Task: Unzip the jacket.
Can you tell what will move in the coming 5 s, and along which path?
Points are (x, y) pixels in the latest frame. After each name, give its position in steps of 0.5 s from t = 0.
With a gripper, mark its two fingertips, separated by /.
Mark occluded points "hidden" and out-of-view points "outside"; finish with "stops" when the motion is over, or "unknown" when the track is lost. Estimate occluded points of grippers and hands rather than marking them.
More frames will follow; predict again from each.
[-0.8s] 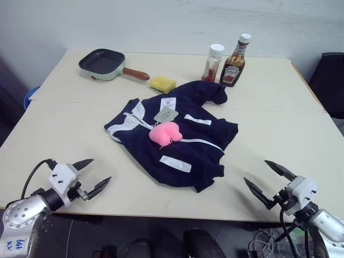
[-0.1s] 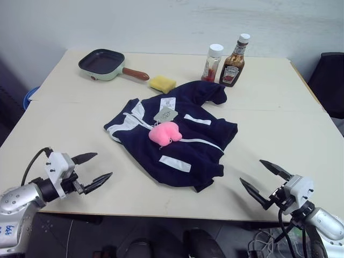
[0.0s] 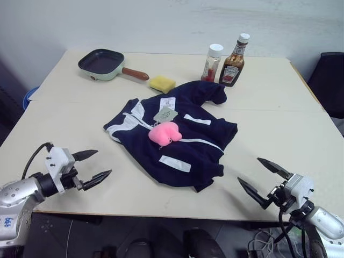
pink plush toy: (165, 133) (165, 128) (142, 108) (22, 130) (38, 149) (38, 150) (39, 151) (41, 151) (39, 149) stops
navy jacket with white zipper: (176, 137) (176, 136) (173, 136) (182, 137) (176, 137) (181, 148) (186, 160) (191, 171) (191, 175) stops
white paper hang tags: (167, 110) (165, 109) (149, 101) (156, 102) (149, 103) (150, 119) (151, 135) (152, 149) (152, 149) stops
yellow sponge: (163, 84) (162, 84) (158, 83) (169, 84) (163, 84) (163, 86) (164, 88) (167, 90) (167, 88) stops
left gripper: (98, 151)/(112, 170) (131, 136)/(139, 146) (133, 110)/(135, 113) (23, 130)/(25, 133) (45, 115)/(71, 133) (76, 147)/(93, 161) (107, 179)/(115, 188) (134, 206)/(134, 211) (124, 163)/(129, 178) (137, 151)/(141, 160) (141, 141)/(146, 150)
right gripper: (257, 157)/(237, 177) (252, 148)/(231, 168) (240, 139)/(221, 163) (200, 151)/(193, 183) (206, 152)/(198, 181) (220, 170)/(215, 189) (234, 187)/(232, 198) (248, 203)/(247, 207) (258, 171)/(254, 193) (248, 155)/(240, 184) (238, 156)/(228, 184)

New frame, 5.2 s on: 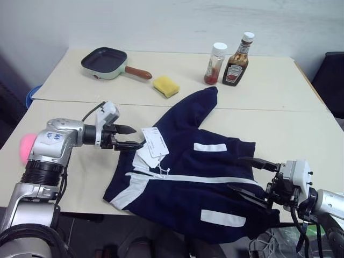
white paper hang tags: (153, 147) (160, 143) (166, 140) (165, 142) (167, 142) (191, 161) (190, 160) (189, 160) (187, 160) (187, 153) (218, 148)
left gripper: (137, 131)/(144, 146) (145, 140)/(150, 150) (153, 150)/(155, 153) (148, 139)/(151, 152) (159, 153)/(160, 156) (177, 166)/(179, 168) (169, 165)/(169, 175) (161, 164)/(159, 183) (154, 163)/(151, 189) (152, 159)/(155, 187) (153, 160)/(156, 187)
right gripper: (238, 158)/(227, 185) (237, 158)/(226, 185) (236, 159)/(225, 185) (236, 162)/(225, 188) (235, 161)/(224, 187) (232, 161)/(221, 188) (212, 165)/(205, 183) (192, 169)/(188, 178) (169, 173)/(169, 175) (177, 162)/(177, 164) (207, 151)/(207, 153)

